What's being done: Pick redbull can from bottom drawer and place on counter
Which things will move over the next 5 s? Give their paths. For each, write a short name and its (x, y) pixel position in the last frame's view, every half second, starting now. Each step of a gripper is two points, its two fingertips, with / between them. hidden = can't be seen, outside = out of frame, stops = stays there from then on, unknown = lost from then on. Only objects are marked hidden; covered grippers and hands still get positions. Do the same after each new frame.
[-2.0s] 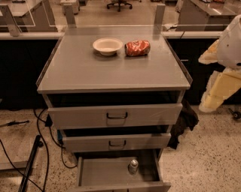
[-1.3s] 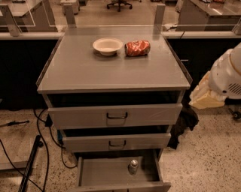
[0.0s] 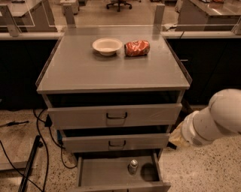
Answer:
robot gripper: (170, 141)/(170, 137) (164, 160)/(163, 155) (159, 178)/(157, 173) (155, 190)/(152, 184) (153, 189)/(151, 184) (150, 188)/(149, 184) (148, 186)/(148, 182) (147, 185)/(147, 180) (145, 184)/(145, 179) (143, 177)/(144, 172) (143, 172)/(145, 167)

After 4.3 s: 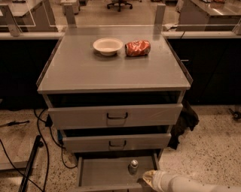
robot gripper: (143, 179)/(144, 174) (143, 174)/(145, 169) (142, 170)/(145, 165) (141, 169)/(145, 161) (138, 172)/(145, 156) (137, 171)/(143, 156) (135, 171)/(141, 157) (132, 170)/(138, 158) (130, 169)/(135, 158) stops

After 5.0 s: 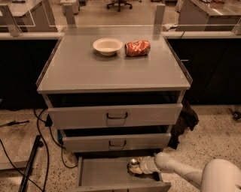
slim silver Red Bull can: (133, 166) (134, 166) (134, 164) (134, 166) (132, 165) (128, 161) (124, 158) (123, 152) (124, 140) (123, 126) (119, 109)
robot gripper: (130, 169)/(134, 159) (131, 169)/(135, 158) (130, 167)/(135, 156) (130, 169)/(135, 158) (127, 168)/(132, 156) (123, 166)/(128, 151) (119, 163)/(124, 147) (118, 157)/(124, 141) (118, 144)/(126, 128) (117, 130)/(125, 113) (112, 112)/(122, 94)

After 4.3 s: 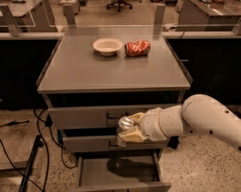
slim silver Red Bull can: (124, 132) (120, 114) (116, 97) (113, 82) (112, 79) (113, 71) (114, 60) (113, 57) (110, 59) (110, 62) (112, 64)
robot gripper: (118, 135)/(127, 119) (114, 118)/(123, 100) (109, 101)/(120, 81) (106, 86)/(117, 65) (105, 82)/(117, 61) (106, 73)/(117, 53) (108, 62)/(118, 44) (106, 58)/(116, 43) (104, 59)/(113, 45) (104, 62)/(114, 48) (106, 63)/(115, 49)

